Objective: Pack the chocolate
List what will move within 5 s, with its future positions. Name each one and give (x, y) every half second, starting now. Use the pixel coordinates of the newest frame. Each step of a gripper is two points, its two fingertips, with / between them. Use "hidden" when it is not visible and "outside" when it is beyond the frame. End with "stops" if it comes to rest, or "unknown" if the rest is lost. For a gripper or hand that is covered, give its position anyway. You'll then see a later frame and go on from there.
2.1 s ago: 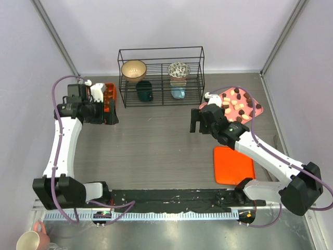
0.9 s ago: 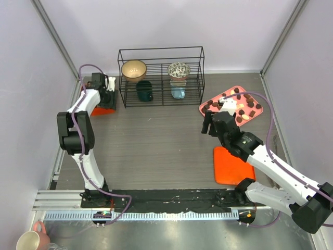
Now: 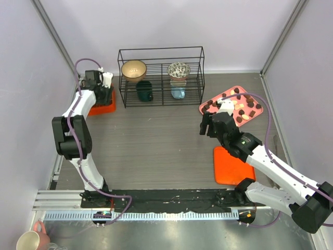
orange compartment box: (101, 99) (101, 99) (101, 105) (101, 117) (98, 127) (97, 128) (97, 128) (97, 128) (101, 129) (118, 130) (131, 131)
robot's left gripper: (101, 101)/(108, 103) (97, 102)/(105, 104) (98, 104)/(105, 106) (94, 129)/(102, 131) (104, 140)/(113, 146) (90, 111)/(102, 116) (68, 122)/(79, 122) (73, 124)/(83, 123) (82, 128)/(87, 128) (106, 135)/(112, 137) (116, 141)/(123, 145)
robot's right gripper: (201, 125)/(216, 125) (201, 125)/(215, 125) (200, 126)/(214, 126) (199, 127)/(213, 126) (196, 129)/(209, 128) (194, 132)/(207, 130) (192, 134)/(204, 132) (192, 136)/(205, 134) (191, 137)/(204, 135) (188, 139)/(201, 136) (167, 134)/(178, 130)

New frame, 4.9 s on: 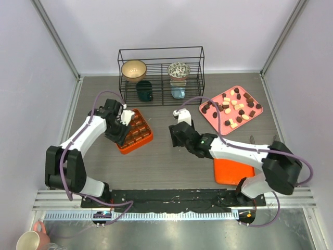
orange compartment box: (131, 131) (131, 131) (131, 131) (142, 142) (156, 152) (163, 153) (163, 153) (163, 153) (164, 155) (162, 161) (162, 161)
robot's left gripper: (116, 141)/(122, 145) (105, 131)/(115, 134) (99, 134)/(109, 136) (96, 136)/(107, 138) (100, 139)/(110, 142) (116, 139)/(124, 144) (122, 133)/(130, 138) (120, 135)/(129, 140) (117, 136)/(126, 142) (114, 136)/(124, 142) (113, 136)/(123, 142)
robot's right gripper: (174, 137)/(185, 134) (145, 127)/(156, 123) (150, 132)/(154, 130) (163, 142)/(165, 142) (179, 157)/(180, 156) (183, 163)/(188, 163) (185, 127)/(190, 127) (166, 125)/(169, 124) (168, 132)/(171, 131) (173, 132)/(179, 131) (203, 115)/(209, 115)

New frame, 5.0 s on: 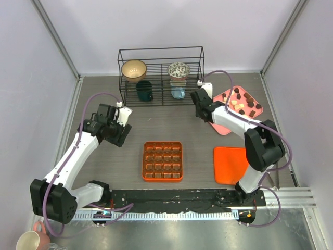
pink tray of chocolates: (231, 110) (231, 110) (231, 110) (234, 112) (225, 122) (209, 124) (190, 123) (171, 123) (166, 124) (169, 124) (169, 124)
robot's left gripper: (113, 136)/(124, 142) (112, 136)/(123, 142) (112, 136)/(123, 143) (111, 136)/(122, 143) (111, 137)/(122, 144) (108, 139)/(119, 146) (105, 139)/(119, 147) (98, 139)/(115, 147) (93, 139)/(111, 146) (92, 139)/(111, 146) (101, 135)/(117, 143)
robot's right gripper: (201, 112)/(208, 112) (209, 125)/(216, 125) (212, 127)/(217, 127) (212, 128)/(214, 128) (196, 131)/(197, 131) (180, 131)/(181, 131) (160, 132)/(160, 132) (141, 134)/(142, 133) (136, 135)/(141, 134) (202, 111)/(212, 112) (236, 136)/(246, 139)

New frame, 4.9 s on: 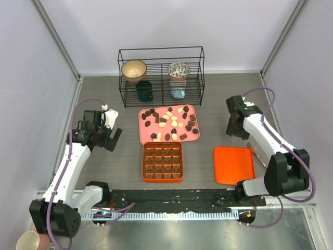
flat orange lid: (234, 166) (234, 166) (234, 166) (234, 166) (233, 166) (227, 165) (216, 165) (211, 165) stops
metal tongs: (272, 165) (272, 165) (272, 165) (269, 166) (265, 165) (253, 150) (236, 138) (231, 135) stops
robot's left gripper: (95, 137)/(113, 145) (112, 125)/(127, 132) (120, 120)/(134, 128) (120, 122)/(133, 130) (118, 124)/(132, 133) (116, 127)/(130, 135) (113, 128)/(127, 137) (119, 128)/(133, 137) (127, 122)/(141, 131) (130, 123)/(143, 133) (126, 122)/(140, 132)
robot's right gripper: (232, 136)/(242, 138) (243, 139)/(255, 143) (247, 144)/(256, 147) (247, 146)/(254, 148) (249, 142)/(251, 143) (248, 130)/(249, 130) (220, 115)/(222, 115) (221, 111)/(230, 112) (225, 122)/(233, 123) (221, 131)/(228, 132) (221, 133)/(229, 133)

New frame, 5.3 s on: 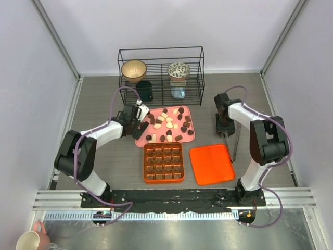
metal tongs: (231, 135) (233, 136) (213, 137) (177, 157) (169, 159) (162, 160) (162, 160) (162, 160) (162, 160) (162, 160) (162, 157)
robot's left gripper: (123, 124)/(137, 134) (115, 111)/(131, 120) (93, 116)/(112, 122) (84, 124)/(104, 129) (86, 126)/(106, 131) (95, 130)/(112, 138) (120, 140)/(127, 157) (132, 143)/(134, 161) (138, 141)/(137, 159) (139, 147)/(137, 161) (140, 152)/(139, 158)
robot's right gripper: (221, 136)/(228, 136) (231, 136)/(232, 136) (206, 129)/(206, 129) (170, 161)/(170, 161) (158, 167)/(158, 167) (152, 170)/(158, 159) (166, 132)/(178, 123) (181, 135)/(197, 130) (185, 134)/(200, 132) stops

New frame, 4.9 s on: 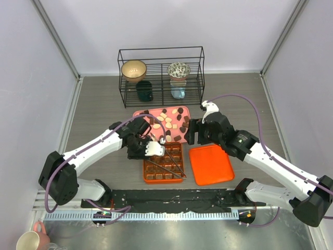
metal tongs: (162, 160) (160, 145) (166, 129) (166, 111) (166, 103) (165, 103) (163, 105) (163, 106) (164, 108) (163, 112) (166, 110)
robot's left gripper: (140, 151)/(138, 159) (140, 154)/(140, 155) (143, 144)/(143, 144) (146, 138)/(146, 139) (154, 129)/(154, 129) (151, 133)/(151, 133) (150, 136)/(150, 136) (150, 136)/(150, 136) (150, 137)/(150, 137) (149, 138)/(149, 139) (141, 132)/(145, 146)
robot's right gripper: (185, 136)/(200, 134) (185, 138)/(199, 135) (184, 131)/(200, 126) (188, 127)/(201, 115) (173, 120)/(184, 107) (176, 107)/(180, 92) (170, 102)/(173, 88) (168, 97)/(169, 84) (161, 102)/(162, 92) (159, 104)/(160, 99) (163, 105)/(163, 102)

